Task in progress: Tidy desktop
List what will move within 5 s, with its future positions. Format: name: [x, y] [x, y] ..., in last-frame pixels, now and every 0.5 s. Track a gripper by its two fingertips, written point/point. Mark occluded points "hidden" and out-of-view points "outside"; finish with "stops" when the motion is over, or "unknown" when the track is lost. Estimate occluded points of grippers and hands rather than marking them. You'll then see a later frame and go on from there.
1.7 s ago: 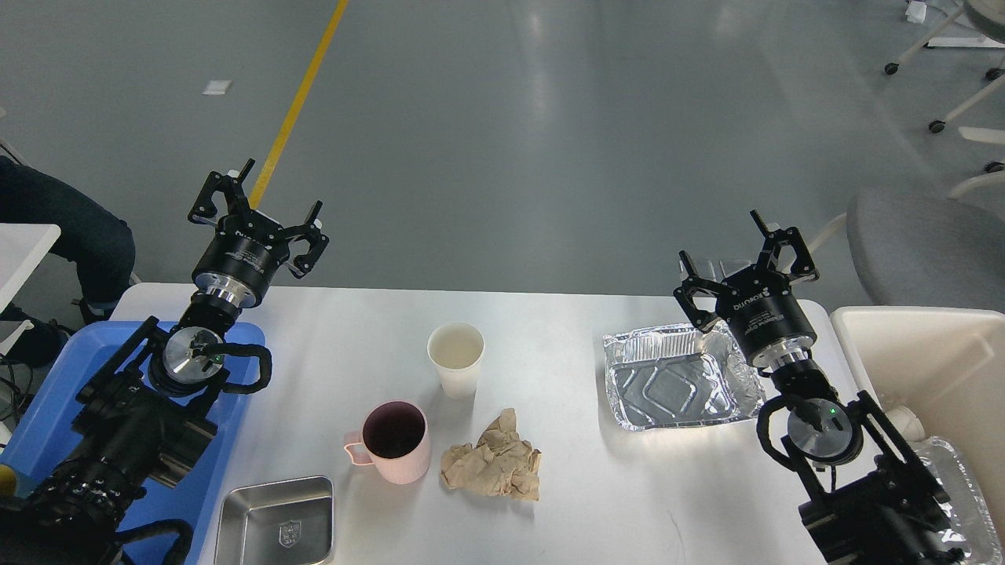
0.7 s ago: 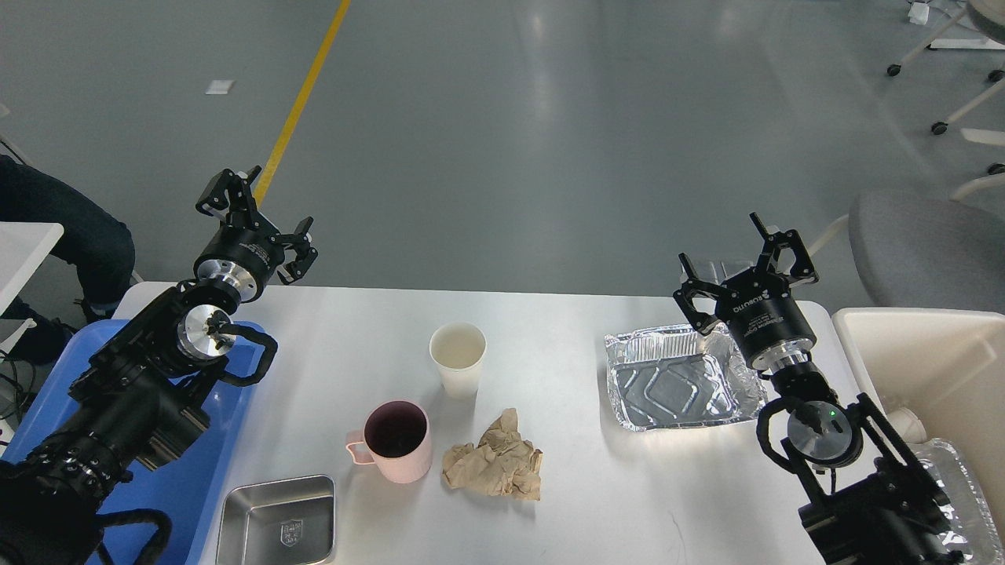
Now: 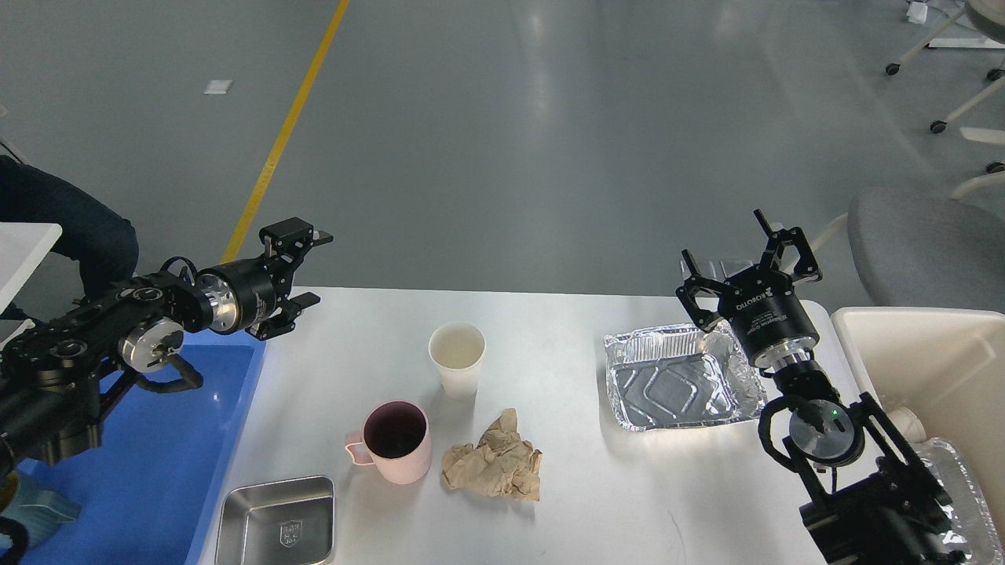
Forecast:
robot's left gripper: [328, 240]/[316, 295] [204, 365]/[155, 411] [38, 391]/outside [74, 347]/[9, 390] [253, 342]/[191, 362] [322, 353]/[261, 361] [374, 355]/[315, 354] [399, 392]/[340, 390] [398, 410]/[340, 406] [388, 416]/[355, 412] [367, 428]/[367, 428]
robot's right gripper: [752, 206]/[688, 243] [752, 200]/[687, 237] [758, 196]/[693, 234] [759, 196]/[694, 234] [767, 200]/[702, 238] [771, 199]/[705, 237] [776, 198]/[709, 235] [781, 196]/[714, 233] [781, 196]/[715, 234] [785, 201]/[718, 238] [789, 203]/[722, 240]

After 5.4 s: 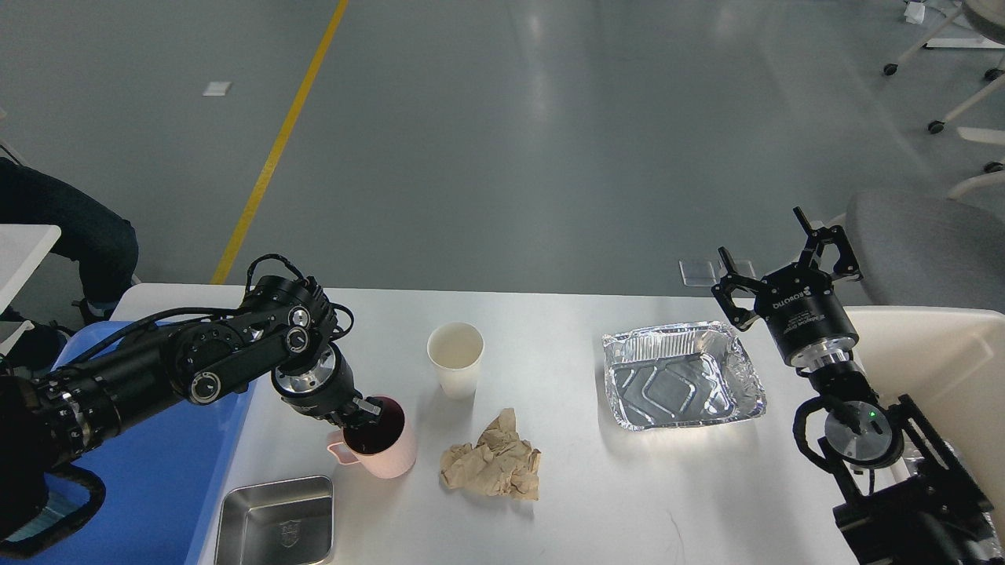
pink mug: [377, 438] [388, 400] [366, 309] [356, 135] [267, 124] [132, 264] [187, 395] [153, 460] [139, 497] [141, 502] [142, 506]
robot's left gripper: [353, 424]/[353, 424] [362, 388]/[362, 388] [333, 297]/[333, 297] [322, 109]/[322, 109] [208, 145]/[208, 145] [78, 289]/[78, 289] [159, 394]/[159, 394] [112, 461]/[112, 461] [108, 494]/[108, 494] [120, 503]/[102, 504] [155, 467]/[74, 472]
robot's right gripper: [791, 203]/[724, 240] [792, 204]/[724, 241] [795, 203]/[728, 240] [795, 199]/[728, 236] [797, 197]/[730, 235] [793, 195]/[726, 233] [794, 189]/[727, 227] [801, 180]/[733, 219] stops

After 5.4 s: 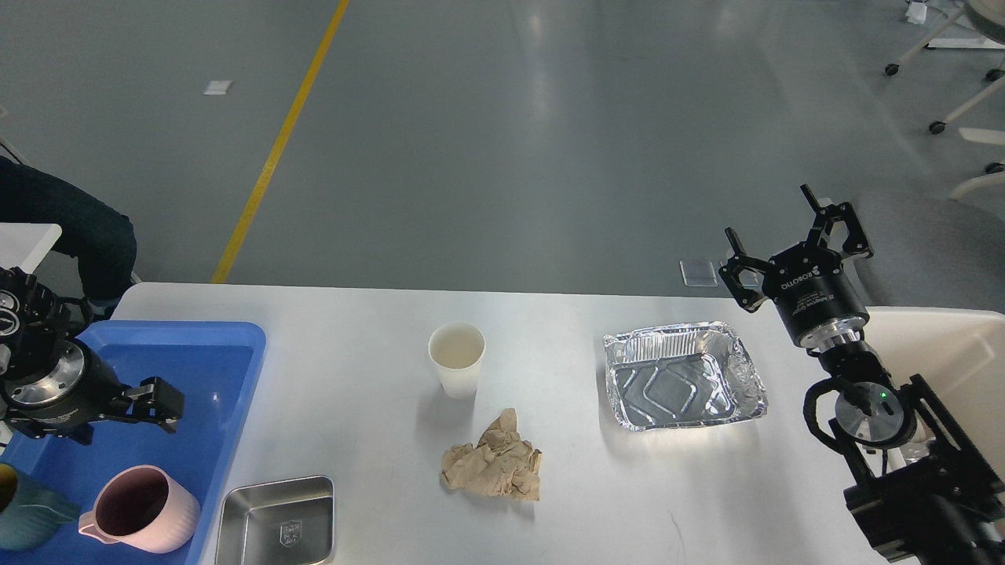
robot's left gripper: [179, 419]/[102, 431] [223, 329]/[156, 352] [235, 247]/[180, 284] [270, 142]/[230, 176] [266, 198]/[233, 236] [171, 267]/[112, 285] [120, 296]/[52, 309] [212, 386]/[152, 399] [264, 416]/[200, 428] [311, 430]/[247, 437] [348, 443]/[284, 448]
robot's right gripper: [799, 181]/[731, 221] [792, 180]/[725, 220] [793, 185]/[725, 225] [792, 186]/[725, 226] [791, 187]/[724, 226] [791, 185]/[724, 224] [794, 183]/[727, 222] [794, 186]/[727, 225] [797, 191]/[730, 230] [799, 198]/[732, 236] [803, 201]/[735, 239]

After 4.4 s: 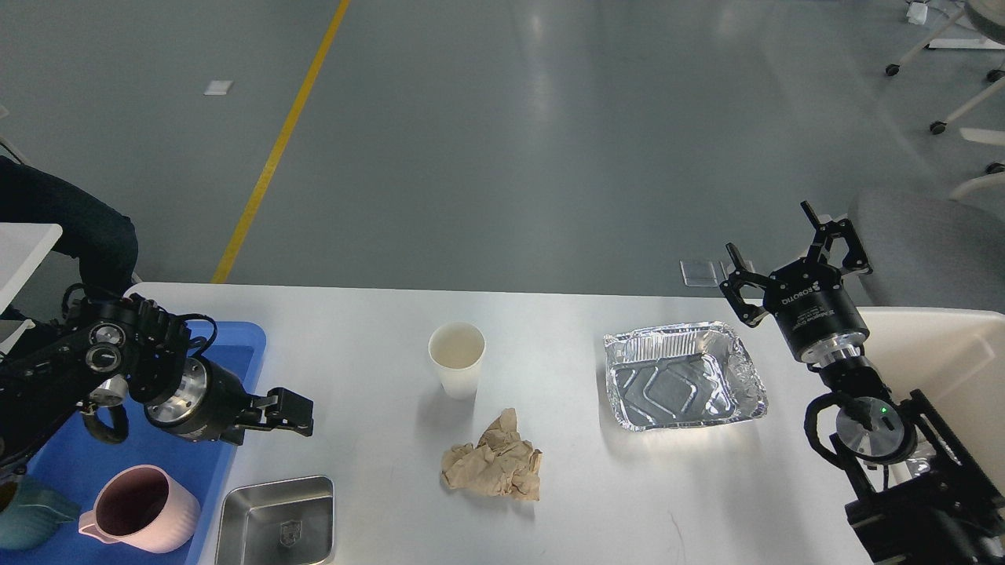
small stainless steel tray: [276, 523] [276, 523] [276, 523] [276, 523] [276, 523] [276, 523] [276, 523] [275, 518] [296, 495] [311, 481] [322, 473]
robot's left gripper: [309, 423]/[246, 433] [349, 441]/[286, 446] [376, 463]/[312, 467] [400, 486]/[337, 489] [381, 484]/[317, 490] [372, 492]/[308, 500] [346, 510]/[337, 511] [336, 508]/[336, 508] [338, 495]/[338, 495] [373, 445]/[373, 445] [381, 436]/[374, 437]
robot's right gripper: [799, 198]/[732, 236] [803, 201]/[735, 239] [810, 201]/[743, 239] [813, 200]/[744, 239] stops

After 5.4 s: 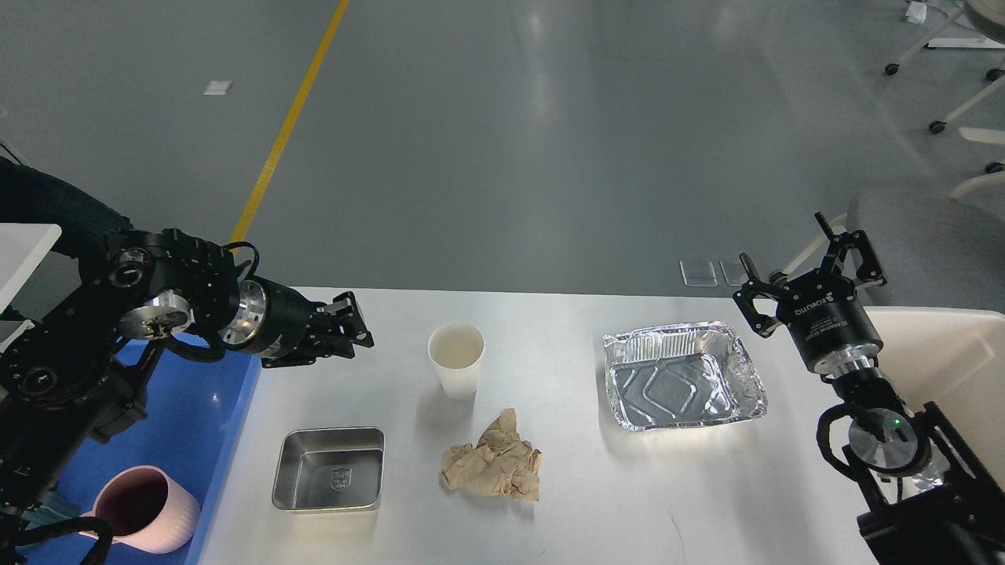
robot's left gripper: [378, 330]/[337, 355] [346, 293]/[313, 346] [269, 152]/[280, 214] [139, 277]/[116, 332] [36, 270]/outside [104, 333]/[38, 367] [216, 368]/[155, 399] [290, 409]/[228, 437] [313, 418]/[251, 448] [312, 435]/[251, 468] [306, 453]/[248, 486]

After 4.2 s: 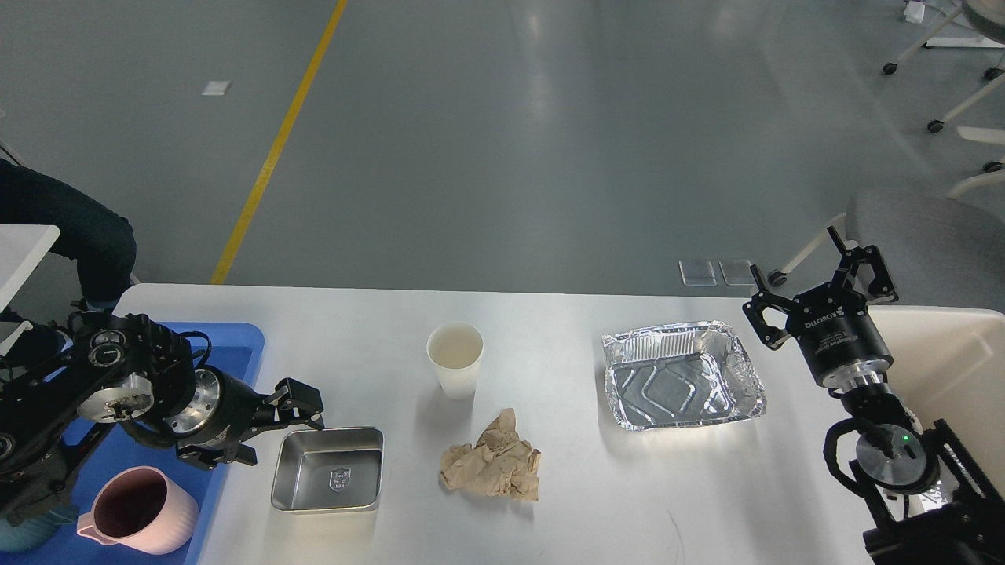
small stainless steel tray: [330, 468] [330, 468] [330, 468] [330, 468] [337, 462] [336, 448] [333, 438] [311, 325] [294, 226] [268, 129] [211, 189]
robot's left gripper: [317, 423]/[256, 455] [302, 444]/[241, 479] [318, 458]/[262, 493] [322, 469]/[277, 497] [299, 490]/[299, 490] [295, 489]/[295, 489] [290, 473]/[290, 473] [276, 367]/[276, 367] [282, 268]/[282, 268] [273, 171]/[273, 171] [219, 235]/[219, 235]

